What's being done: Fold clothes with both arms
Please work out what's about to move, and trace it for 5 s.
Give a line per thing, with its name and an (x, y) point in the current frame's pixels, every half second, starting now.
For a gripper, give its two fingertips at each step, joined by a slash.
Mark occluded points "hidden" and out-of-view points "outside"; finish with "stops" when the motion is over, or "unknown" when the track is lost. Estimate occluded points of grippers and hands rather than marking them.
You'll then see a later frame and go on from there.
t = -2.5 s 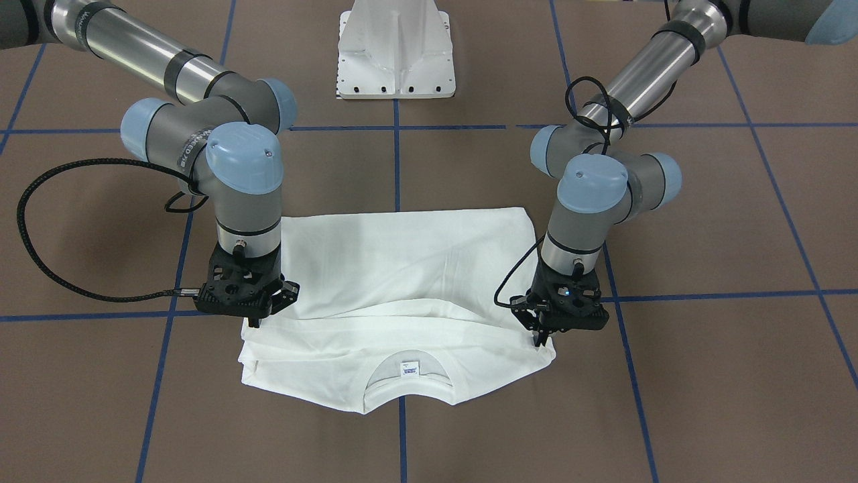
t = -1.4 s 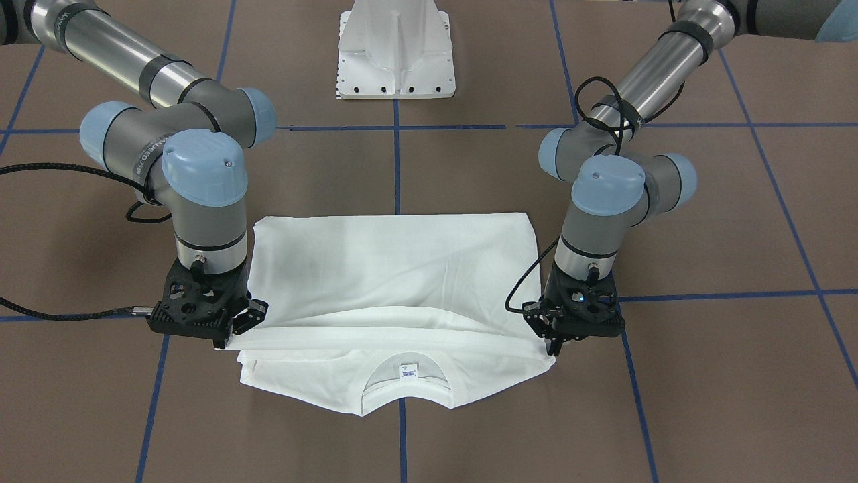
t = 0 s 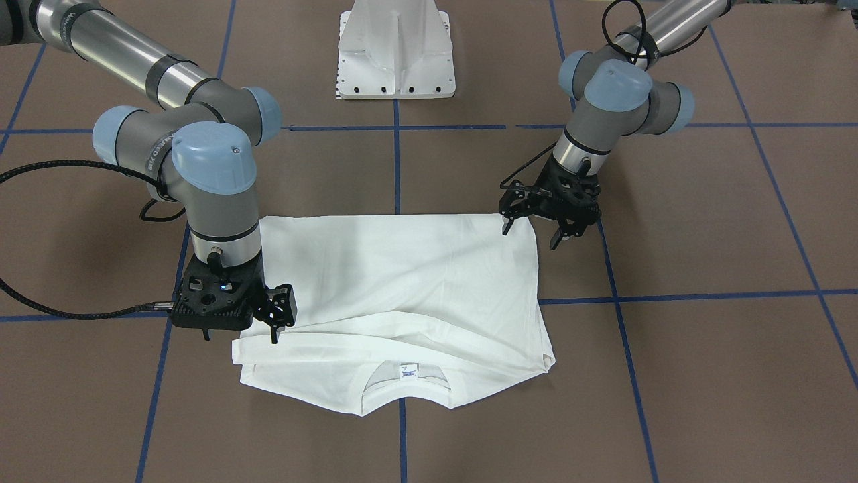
white T-shirt: (397, 307) (397, 307) (397, 307) (419, 315) (459, 328) (499, 342) (511, 347) (517, 350) stops
robot's left gripper: (549, 247)/(505, 234) (541, 237)/(500, 225) (520, 230)/(497, 224) (516, 226)/(515, 226) (602, 283)/(601, 282) (658, 394)/(657, 394) (668, 437)/(656, 435) (687, 419)/(633, 405) (693, 411)/(633, 393) stops
robot's right gripper: (274, 339)/(213, 337) (276, 338)/(216, 335) (277, 337)/(217, 334) (278, 337)/(218, 334) (283, 335)/(223, 332) (303, 330)/(245, 330) (333, 318)/(276, 317) (388, 310)/(336, 304) (417, 298)/(380, 292) (409, 292)/(382, 287) (406, 290)/(381, 286)

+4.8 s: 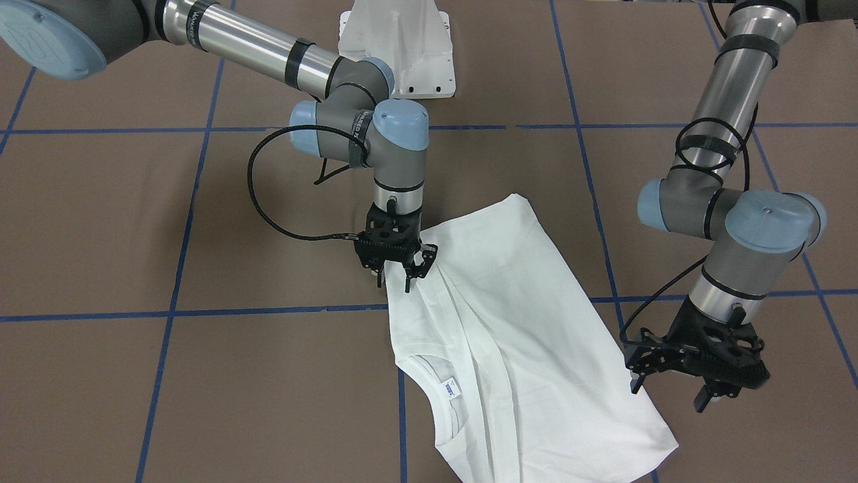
white T-shirt: (519, 352) (519, 352) (519, 352) (519, 352) (519, 352) (498, 341) (464, 324) (453, 311) (450, 299) stops
robot's right gripper: (407, 290)/(382, 286) (404, 290)/(380, 286) (404, 289)/(381, 285) (403, 288)/(387, 285) (398, 285)/(397, 284) (378, 284)/(377, 284) (355, 234)/(353, 233) (370, 195)/(369, 194) (377, 187)/(372, 187) (389, 218)/(352, 216) (430, 262)/(381, 255)

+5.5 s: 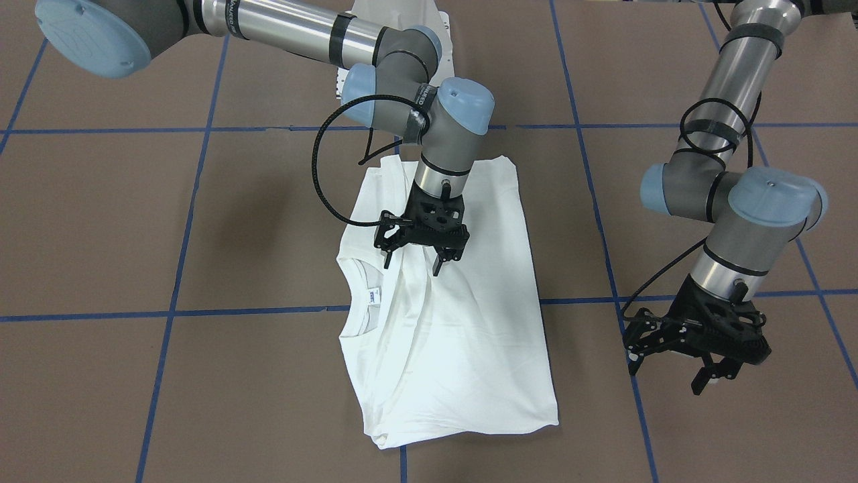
robot's right gripper: (432, 274)/(388, 267) (437, 262)/(392, 257) (424, 257)/(381, 254) (407, 253)/(365, 251) (345, 236)/(301, 235) (314, 237)/(264, 238) (379, 264)/(327, 268) (414, 302)/(369, 303) (405, 308)/(384, 309) (394, 307)/(394, 307) (379, 310)/(379, 310)

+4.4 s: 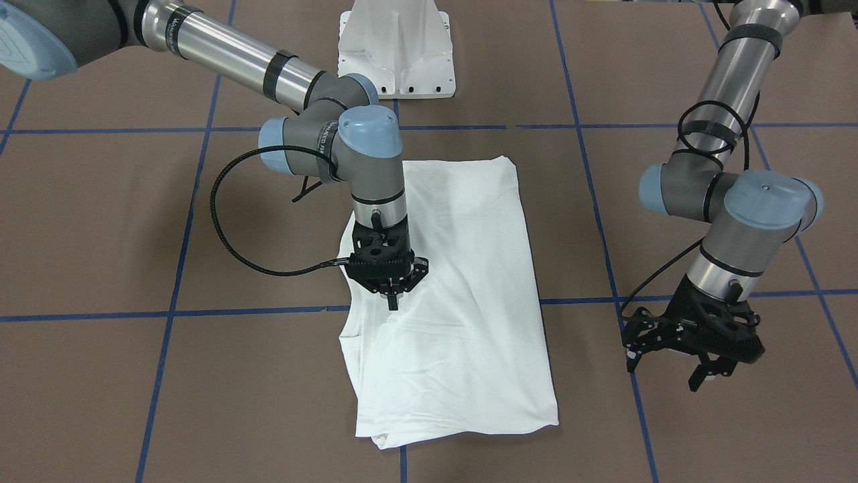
robot's left gripper: (688, 387)/(631, 369) (688, 387)/(630, 369) (687, 386)/(629, 369) (687, 386)/(630, 368) (670, 371)/(614, 351) (624, 275)/(578, 254) (567, 200)/(528, 184) (530, 183)/(493, 173) (522, 179)/(484, 171) (521, 178)/(484, 170) (512, 178)/(487, 173)
robot's right gripper: (394, 308)/(394, 308) (386, 309)/(386, 309) (364, 310)/(364, 310) (373, 308)/(353, 310) (379, 285)/(329, 291) (333, 218)/(285, 225) (334, 159)/(288, 161) (349, 145)/(304, 147) stops

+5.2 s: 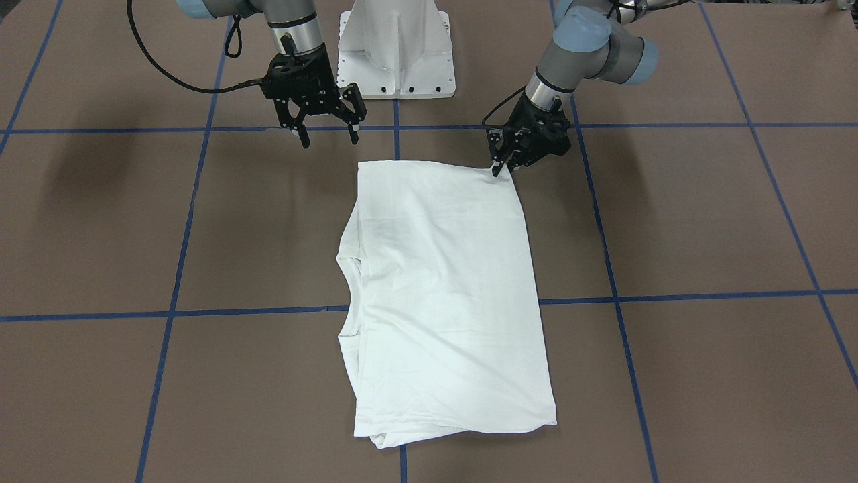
white T-shirt: (446, 302) (446, 302) (446, 302) (446, 302) (446, 302) (446, 302) (446, 302) (445, 298) (444, 293) (442, 289) (433, 239)
robot's left gripper: (506, 178)/(490, 174) (495, 173)/(494, 173) (493, 170)/(492, 170) (492, 169)/(491, 168) (492, 168)/(491, 168) (492, 168)/(491, 168) (492, 168)/(491, 168) (491, 168)/(491, 167) (490, 164)/(489, 164) (485, 150)/(484, 150) (478, 103)/(477, 103)
robot's right gripper: (354, 144)/(310, 147) (355, 146)/(312, 148) (370, 162)/(332, 156) (383, 176)/(350, 165) (394, 178)/(362, 165) (395, 175)/(365, 162) (400, 176)/(373, 164) (401, 177)/(379, 167) (392, 173)/(391, 173) (387, 155)/(386, 155) (369, 118)/(368, 118)

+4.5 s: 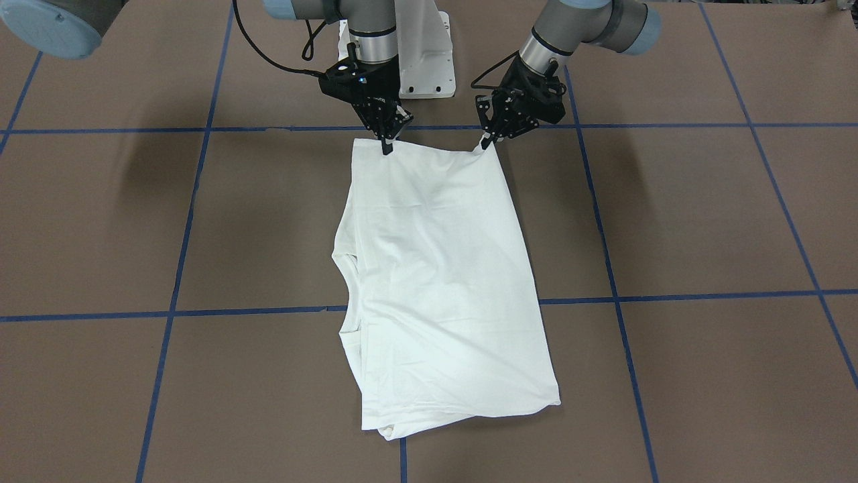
white T-shirt: (442, 288) (433, 238) (424, 194) (432, 219) (440, 244) (446, 262) (447, 268) (449, 274) stops
robot's left gripper: (485, 149)/(484, 149) (478, 102)/(477, 102) (473, 59)/(472, 59) (479, 99)/(478, 99) (508, 183)/(507, 183) (532, 268)/(531, 268) (534, 304)/(533, 304) (543, 309)/(526, 308) (612, 324)/(558, 311) (634, 324)/(581, 307) (635, 322)/(582, 306)
robot's right gripper: (387, 154)/(386, 154) (369, 117)/(368, 116) (356, 79)/(355, 79) (371, 110)/(370, 109) (384, 180)/(382, 180) (419, 267)/(417, 266) (417, 300)/(416, 299) (423, 302)/(412, 297) (446, 299)/(401, 281) (435, 319)/(390, 300) (434, 343)/(388, 329)

